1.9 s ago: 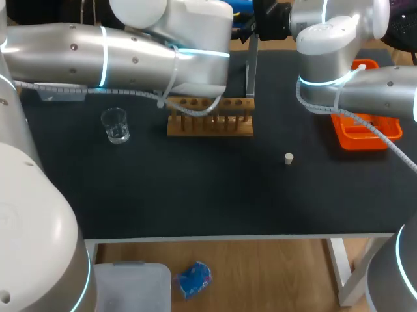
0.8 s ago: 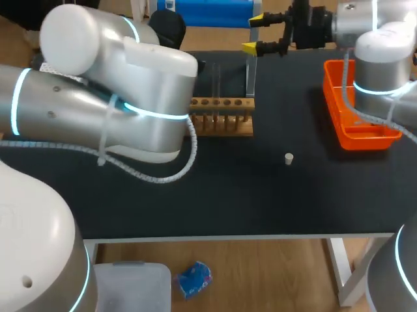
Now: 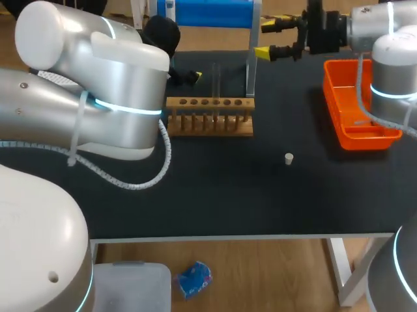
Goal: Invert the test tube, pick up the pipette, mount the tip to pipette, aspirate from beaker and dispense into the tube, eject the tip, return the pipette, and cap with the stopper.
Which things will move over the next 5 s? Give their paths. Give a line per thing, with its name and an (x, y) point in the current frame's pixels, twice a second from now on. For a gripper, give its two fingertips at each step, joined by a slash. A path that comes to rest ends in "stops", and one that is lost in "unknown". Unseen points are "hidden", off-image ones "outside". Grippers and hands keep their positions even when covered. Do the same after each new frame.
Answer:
robot's left gripper: (175, 54)/(199, 74) (182, 53)/(199, 76) (190, 50)/(204, 71) (189, 47)/(200, 65) (193, 50)/(203, 68) (196, 54)/(206, 73) (203, 55)/(212, 74) (203, 58)/(211, 77) stops
robot's right gripper: (252, 51)/(257, 30) (281, 85)/(286, 64) (293, 103)/(299, 79) (295, 104)/(301, 81) (309, 116)/(316, 95) (317, 142)/(326, 122) (320, 144)/(329, 124) (320, 144)/(329, 124) (318, 150)/(329, 130) (307, 164)/(318, 143) (296, 163)/(302, 151)

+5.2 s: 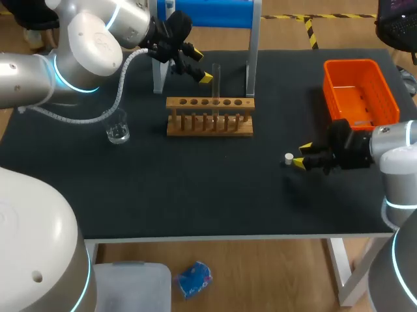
small white stopper: (289, 159) (289, 159) (289, 159) (289, 159) (289, 158) (288, 157) (286, 146) (286, 120) (275, 92) (268, 82) (254, 75)
robot's right gripper: (293, 162)/(298, 152) (286, 161)/(291, 152) (281, 160)/(286, 151) (281, 159)/(285, 152) (283, 161)/(287, 154) (284, 160)/(286, 156) (281, 149)/(283, 145) (283, 119)/(284, 116) (271, 89)/(271, 85) (264, 82)/(264, 78) (253, 74)/(253, 70)

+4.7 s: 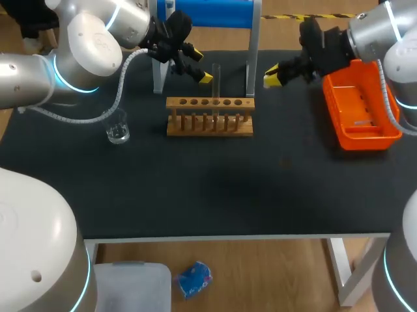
small white stopper: (267, 82) (245, 70) (224, 60) (218, 59) (216, 60) (216, 60) (216, 62) (217, 63) (216, 66) stops
robot's right gripper: (264, 82)/(264, 78) (241, 68)/(241, 64) (219, 60)/(219, 57) (214, 60)/(214, 56) (213, 60)/(212, 56) (211, 62)/(211, 58) (212, 63)/(212, 59) (214, 63)/(213, 60) (213, 66)/(212, 62) (214, 68)/(214, 65) (214, 69)/(214, 66)

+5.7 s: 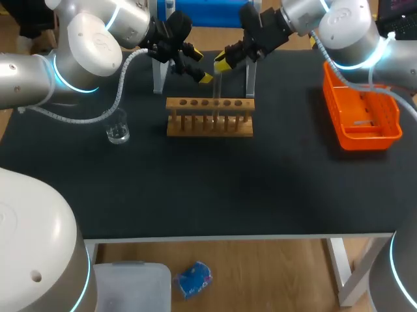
robot's right gripper: (215, 70)/(215, 66) (218, 79)/(217, 64) (219, 69)/(219, 49) (217, 60)/(216, 50) (217, 55)/(217, 55) (215, 55)/(215, 55) (212, 58)/(212, 58) (210, 60)/(210, 60) stops

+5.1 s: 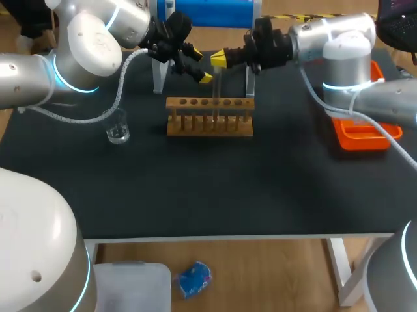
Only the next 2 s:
robot's left gripper: (202, 58)/(211, 77) (202, 58)/(211, 77) (202, 58)/(211, 77) (202, 58)/(211, 77) (187, 56)/(200, 74)
robot's right gripper: (209, 61)/(209, 61) (213, 53)/(212, 53) (234, 64)/(233, 59) (259, 86)/(254, 64) (266, 93)/(264, 70)

